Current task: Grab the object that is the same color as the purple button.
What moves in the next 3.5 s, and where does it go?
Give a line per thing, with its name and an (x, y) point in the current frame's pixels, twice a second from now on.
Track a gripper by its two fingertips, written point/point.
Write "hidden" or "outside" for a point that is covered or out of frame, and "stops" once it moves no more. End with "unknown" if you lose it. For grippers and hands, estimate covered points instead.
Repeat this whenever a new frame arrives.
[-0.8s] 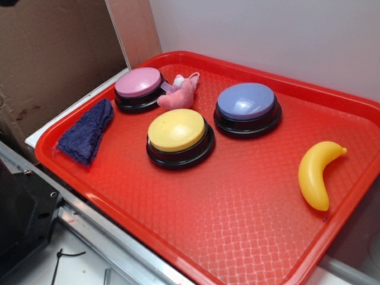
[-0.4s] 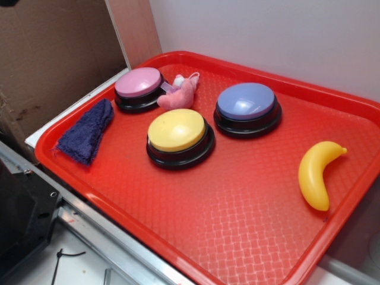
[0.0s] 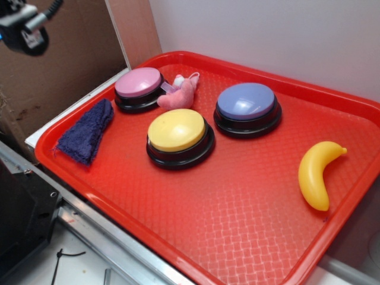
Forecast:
dark purple cloth: (86, 132) (86, 132) (86, 132) (86, 132) (85, 131) (86, 122) (89, 82) (93, 42)
robot's right gripper: (6, 36)/(41, 46) (41, 92)/(79, 96) (63, 111)/(102, 112) (81, 128)/(118, 128) (88, 128)/(114, 127) (87, 119)/(105, 121) (93, 86)/(110, 89) (109, 42)/(127, 44)

